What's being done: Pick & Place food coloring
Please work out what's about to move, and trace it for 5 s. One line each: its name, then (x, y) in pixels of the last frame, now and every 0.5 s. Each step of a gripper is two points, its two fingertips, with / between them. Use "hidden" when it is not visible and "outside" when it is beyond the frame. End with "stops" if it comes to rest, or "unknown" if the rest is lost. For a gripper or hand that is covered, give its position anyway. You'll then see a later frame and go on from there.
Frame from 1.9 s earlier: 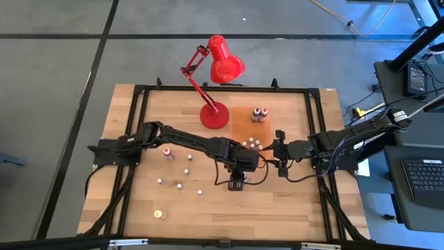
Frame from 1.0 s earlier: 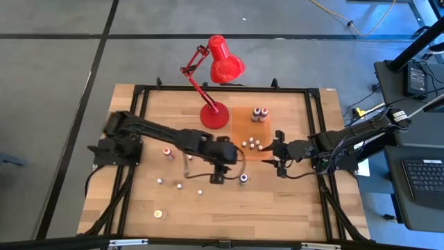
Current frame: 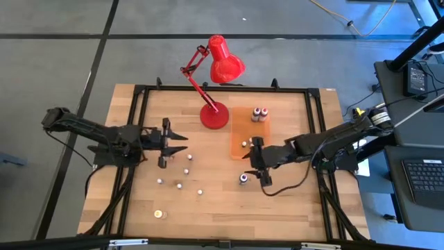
robot's right gripper: (245, 172)/(243, 159) (243, 182)/(239, 168) (245, 184)/(242, 173) (244, 183)/(242, 174) (244, 183)/(242, 175) (243, 179)/(241, 173) (247, 132)/(248, 126) (246, 120)/(248, 114) (249, 118)/(251, 113) stops

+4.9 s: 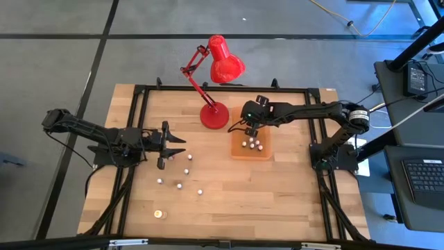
robot's left gripper: (186, 142)/(186, 149) (186, 142)/(186, 149) (186, 142)/(186, 149) (186, 142)/(186, 149) (186, 142)/(186, 149) (186, 140)/(185, 149) (187, 138)/(187, 147) (173, 142)/(179, 149) (171, 147)/(177, 154) (168, 145)/(174, 151) (165, 148)/(171, 154)
robot's right gripper: (248, 118)/(251, 112) (249, 115)/(253, 106) (247, 112)/(251, 103) (247, 122)/(250, 112) (260, 153)/(262, 142) (268, 156)/(270, 146) stops

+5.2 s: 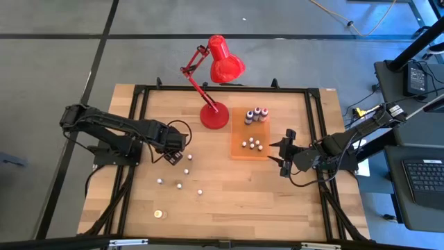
red food coloring bottle: hidden hidden hidden (198, 149) (214, 152) hidden hidden (216, 162) stops
robot's left gripper: (165, 148)/(171, 154) (166, 149)/(170, 153) (169, 148)/(172, 152) (197, 141)/(199, 146) (218, 154)/(218, 160) (216, 157)/(217, 163) (217, 156)/(218, 164) (215, 140)/(215, 151) (193, 137)/(193, 148) (185, 135)/(186, 144) (185, 135)/(186, 144)
robot's right gripper: (268, 156)/(270, 146) (268, 156)/(270, 146) (268, 156)/(270, 146) (268, 156)/(269, 146) (268, 156)/(269, 146) (268, 156)/(269, 146) (268, 156)/(269, 146) (267, 157)/(269, 147) (252, 162)/(253, 151) (223, 161)/(223, 150) (215, 163)/(214, 153)

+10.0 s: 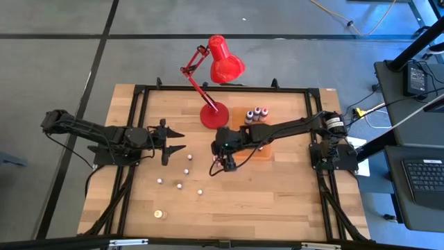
red food coloring bottle: (216, 162) (216, 162) (216, 162) (216, 162) (216, 160) hidden hidden hidden (246, 122) hidden hidden
robot's right gripper: (216, 161)/(214, 147) (217, 165)/(214, 151) (216, 164)/(214, 153) (216, 163)/(214, 154) (214, 161)/(213, 156) (228, 140)/(228, 134) (243, 130)/(245, 125) (247, 123)/(249, 118) (244, 123)/(245, 118) stops

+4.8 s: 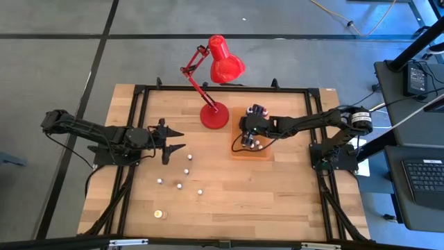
robot's left gripper: (184, 135)/(186, 144) (184, 135)/(186, 144) (184, 135)/(186, 144) (184, 135)/(186, 144) (184, 135)/(186, 144) (184, 135)/(186, 144) (185, 135)/(186, 144) (185, 133)/(187, 143) (191, 144)/(191, 153) (195, 155)/(195, 164) (192, 152)/(193, 160)
robot's right gripper: (240, 124)/(242, 118) (241, 120)/(244, 114) (237, 115)/(240, 109) (242, 131)/(245, 125) (244, 128)/(248, 122) (244, 123)/(248, 118) (247, 126)/(251, 121) (260, 146)/(263, 139) (268, 144)/(270, 137) stops

